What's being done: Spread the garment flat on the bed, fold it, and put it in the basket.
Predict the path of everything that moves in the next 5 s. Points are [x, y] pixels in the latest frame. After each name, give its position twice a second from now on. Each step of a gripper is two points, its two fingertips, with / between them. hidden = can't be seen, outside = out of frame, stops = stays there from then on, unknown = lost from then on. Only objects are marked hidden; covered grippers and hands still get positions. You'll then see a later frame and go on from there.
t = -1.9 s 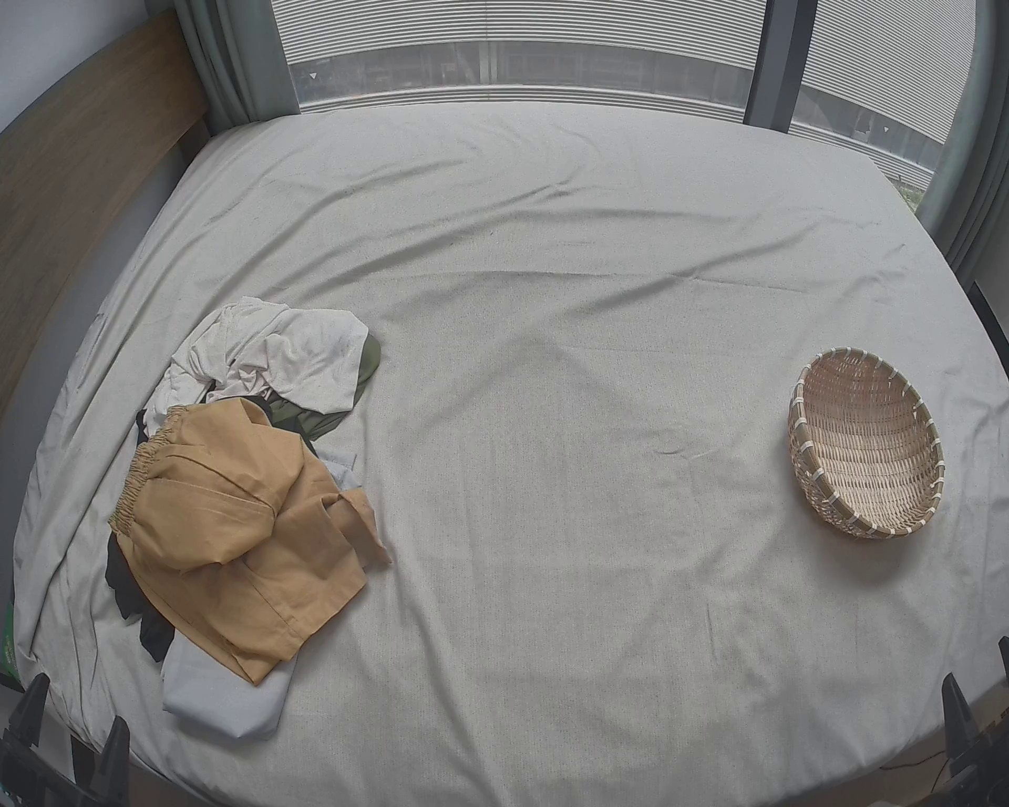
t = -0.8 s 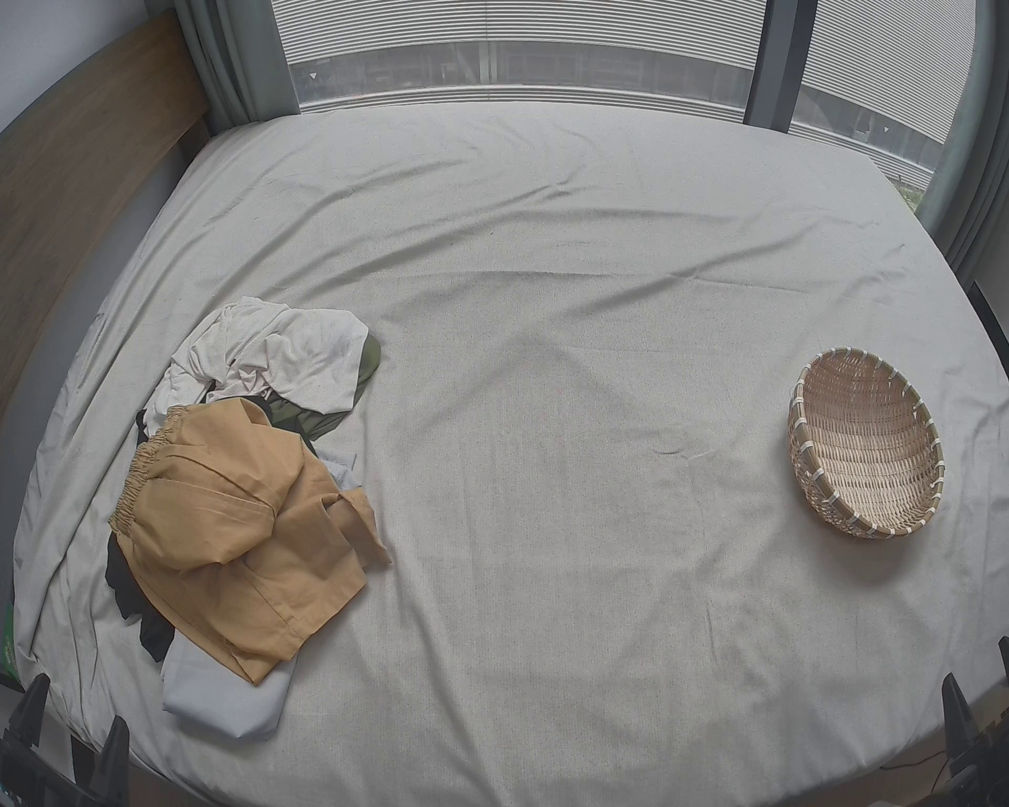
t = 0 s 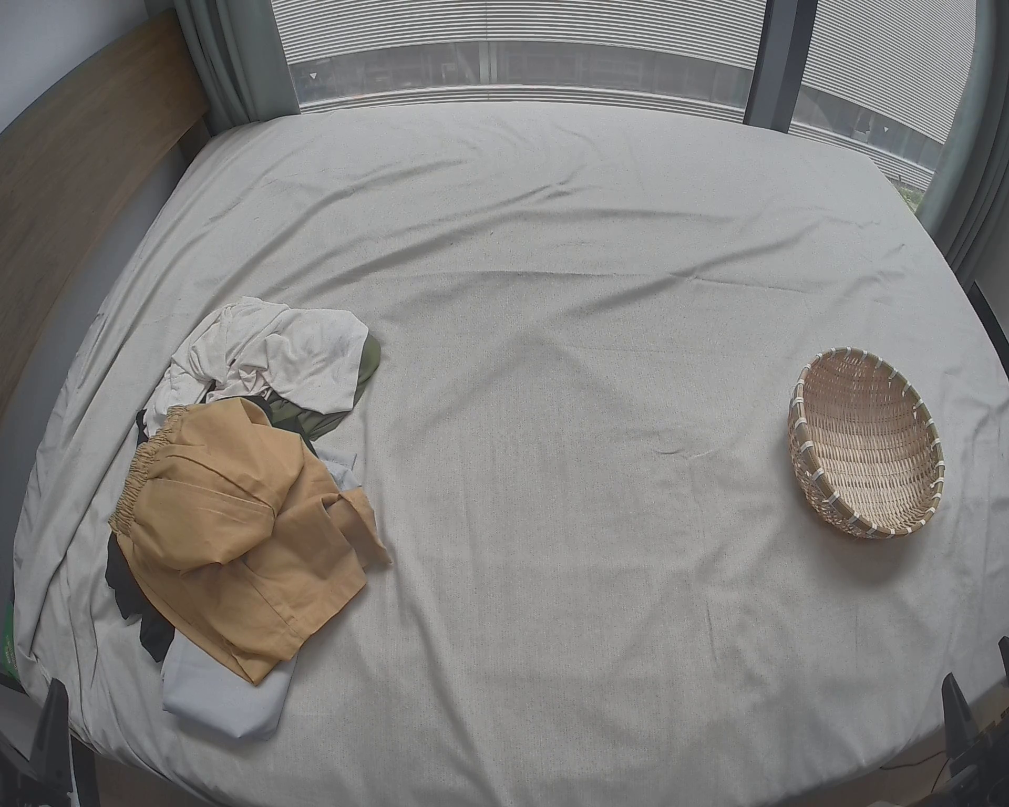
robot's left gripper: outside/[54, 678] [17, 595]/[65, 643] [59, 586]/[101, 618] [92, 587]/[133, 608] [130, 590]/[170, 596] [178, 613]/[228, 612] [208, 635]/[263, 628] [223, 668]/[277, 655] [241, 668]/[294, 654] [249, 673]/[303, 658] [256, 659]/[308, 645]

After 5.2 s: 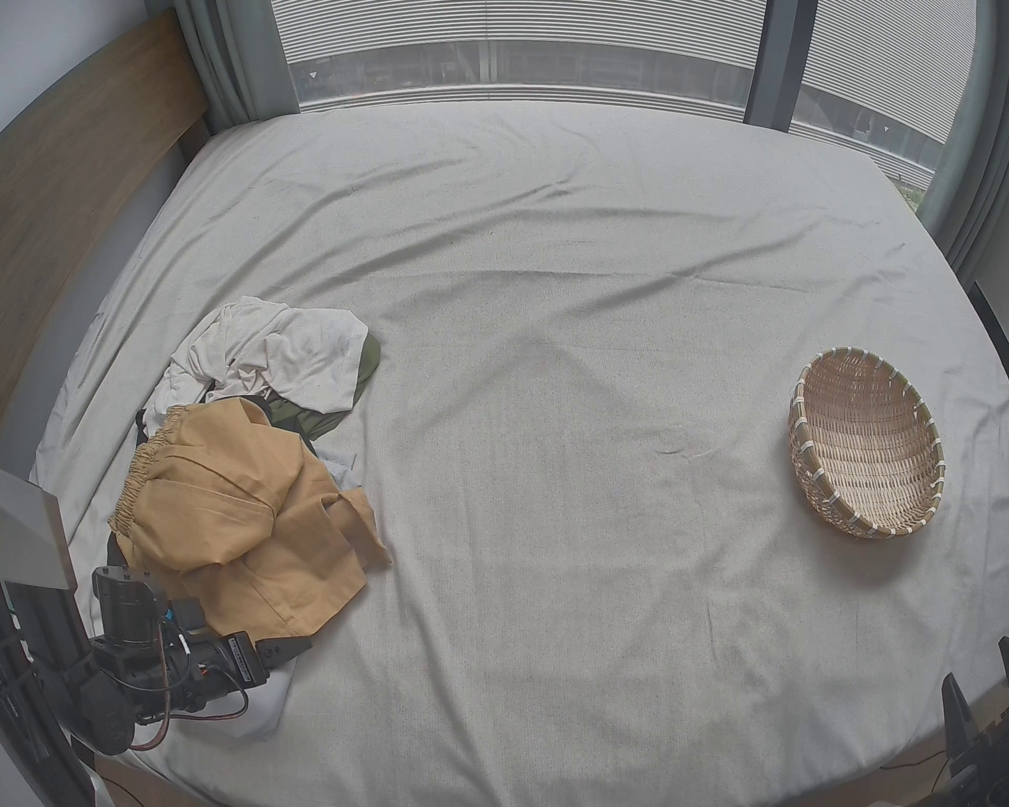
tan drawstring trousers: [243, 533] [246, 531] [266, 534] [308, 551] [353, 573] [401, 592] [448, 608] [489, 622] [508, 629] stops
robot's left gripper: [258, 654]/[307, 640] [287, 631]/[290, 630] [332, 628]/[335, 627] [402, 631]/[406, 631] [475, 631]/[479, 631] [537, 642]/[541, 643] [600, 655]/[605, 655] [645, 654]/[649, 655] [664, 661]/[668, 661] [629, 643]/[698, 653] [608, 666]/[686, 682]

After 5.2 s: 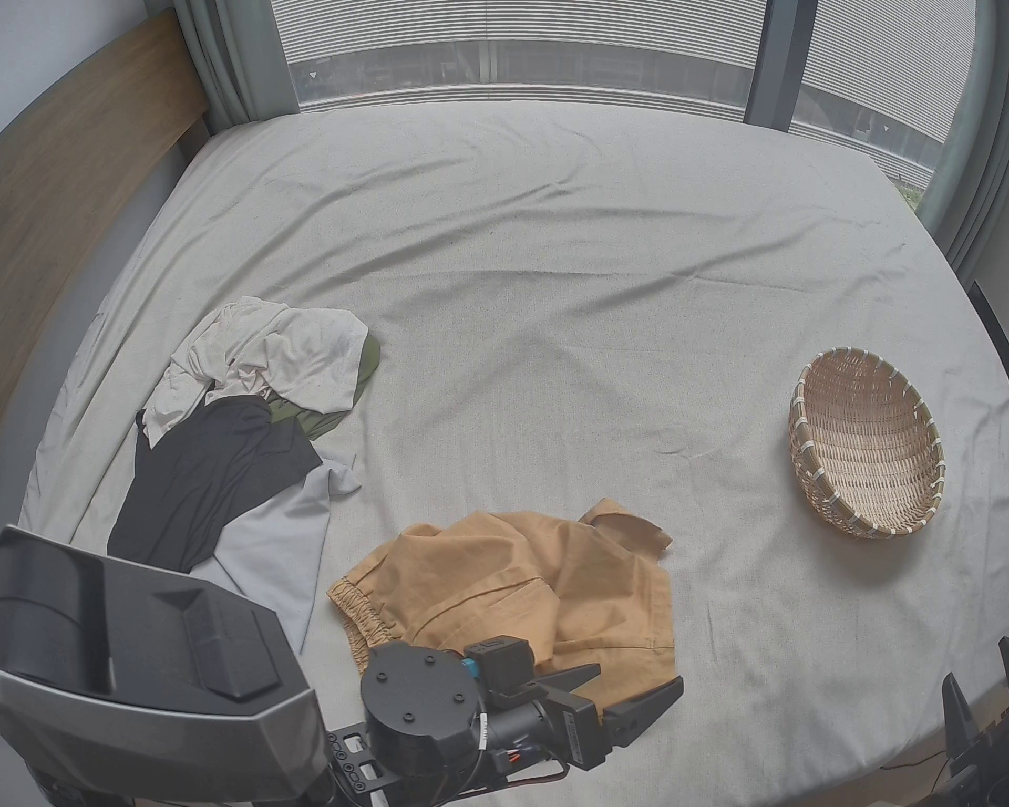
robot's left gripper: [595, 666]/[676, 683] [471, 670]/[550, 685] [394, 664]/[465, 665] [391, 685]/[459, 678] [393, 695]/[462, 689] [410, 692]/[479, 684] [414, 648]/[479, 631] [409, 589]/[468, 561] [399, 586]/[456, 558] [403, 615]/[462, 591] [422, 578]/[425, 577]

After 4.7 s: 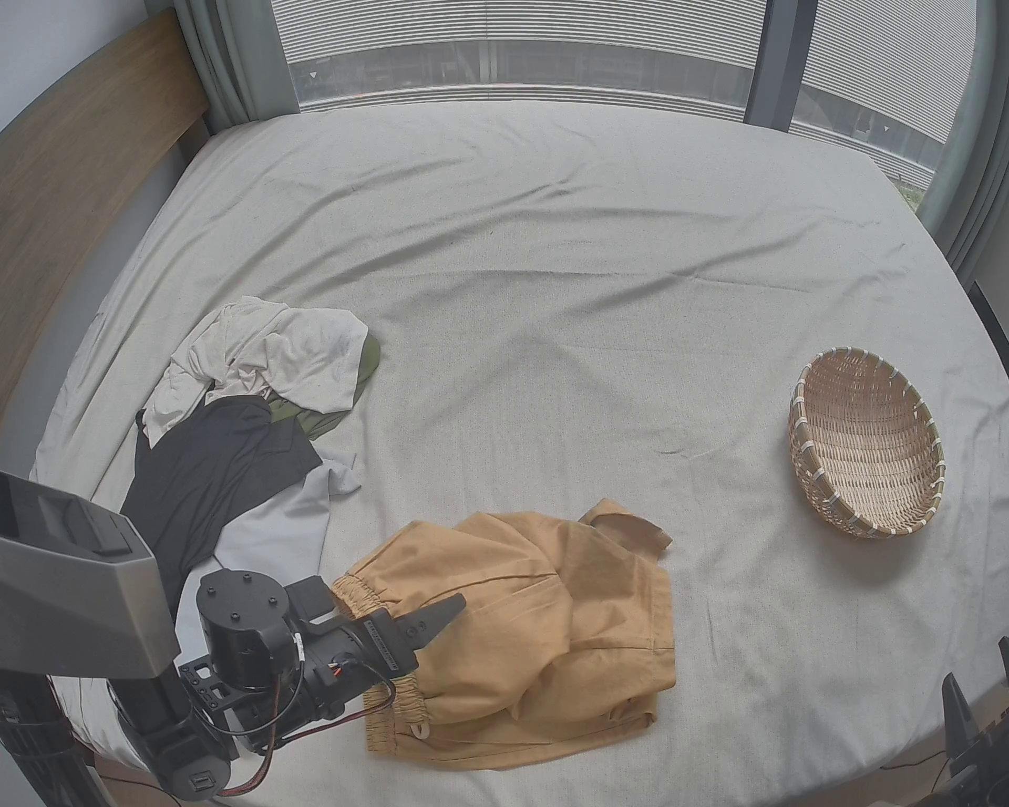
tan drawstring trousers: [509, 635] [509, 634] [508, 633] [508, 634] [509, 635] [509, 634] [501, 618] [487, 585] stops
robot's left gripper: [413, 617]/[457, 600] [406, 539]/[409, 537] [407, 536]/[410, 534] [392, 574]/[447, 544] [401, 590]/[459, 564] [425, 580]/[428, 579] [413, 476]/[417, 474] [395, 382]/[398, 380] [387, 382]/[390, 380] [387, 385]/[390, 383] [379, 386]/[382, 385]
robot's right gripper: [954, 670]/[1005, 636] [954, 670]/[1005, 636] [954, 670]/[1005, 636] [954, 670]/[1005, 636] [954, 670]/[1005, 636] [954, 670]/[1005, 636] [954, 670]/[1005, 636] [954, 670]/[1005, 636] [978, 650]/outside outside [933, 469]/[955, 479]

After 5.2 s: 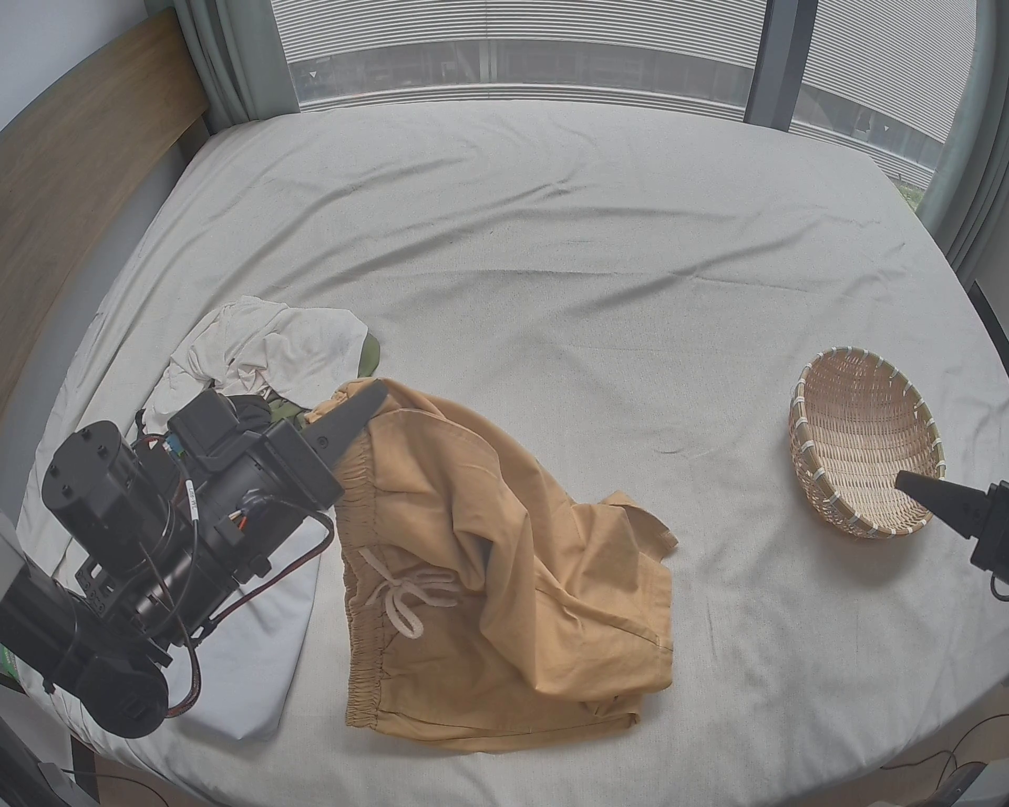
robot's left gripper: [376, 389]/[379, 387] [369, 388]/[372, 386] [367, 389]/[370, 387] [363, 393]/[366, 391] [362, 397]/[365, 394] [361, 397]/[364, 395] [350, 395]/[353, 393] [341, 395]/[344, 393] [341, 399]/[344, 397] [332, 412]/[335, 410] [334, 418]/[337, 416]
robot's right gripper: [898, 471]/[926, 487] [810, 503]/[847, 527] [737, 560]/[782, 585] [669, 602]/[718, 628] [639, 626]/[688, 650] [620, 614]/[663, 641] [614, 615]/[652, 645] [626, 609]/[652, 634] [661, 593]/[662, 595] [698, 532]/[703, 543] [659, 537]/[683, 577]

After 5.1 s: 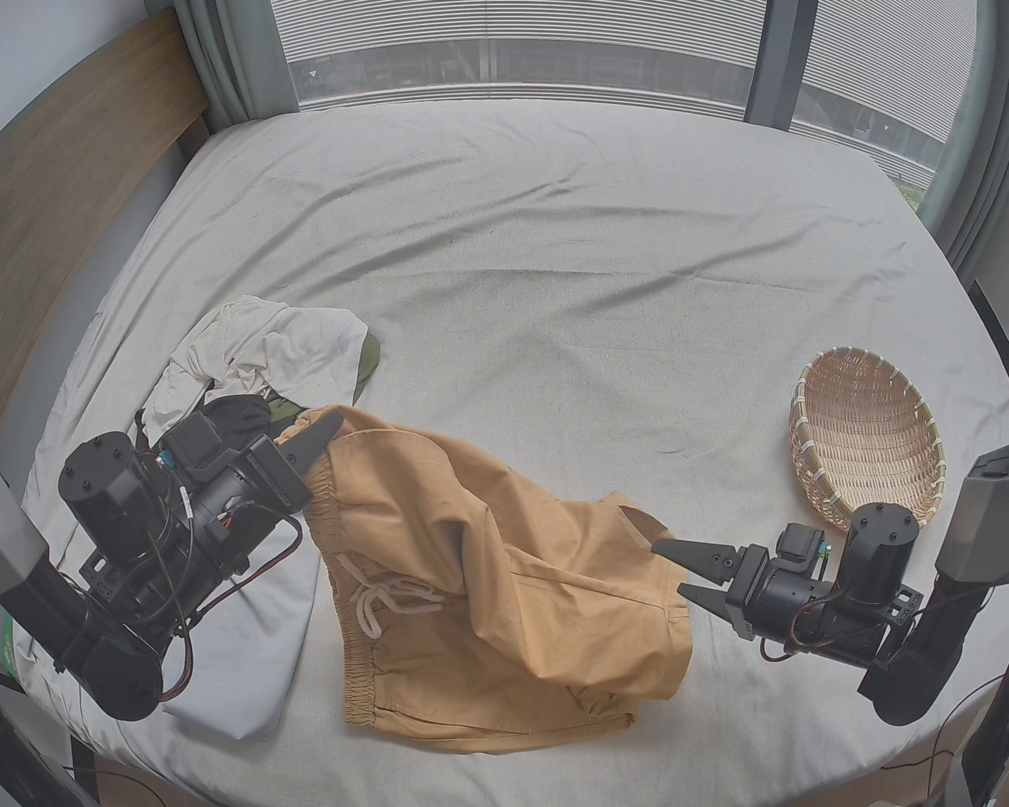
tan drawstring trousers: [481, 591] [481, 591] [481, 591] [482, 590] [483, 589] [495, 574] [520, 557] [540, 548] [557, 540] [566, 534] [566, 534]
robot's left gripper: [334, 418]/[337, 416] [335, 418]/[337, 416] [334, 420]/[337, 418] [333, 419]/[336, 417] [333, 420]/[336, 418] [337, 407]/[340, 405] [339, 388]/[341, 386] [339, 392]/[341, 391] [329, 398]/[331, 396] [324, 410]/[326, 409] [312, 404]/[314, 403]
robot's right gripper: [658, 544]/[683, 583] [659, 587]/[692, 621] [626, 566]/[654, 609] [617, 548]/[636, 601] [631, 570]/[633, 578] [681, 525]/[681, 527] [792, 472]/[791, 474] [830, 431]/[830, 433] [857, 392]/[857, 394] [870, 392]/[870, 394] [868, 387]/[867, 389]

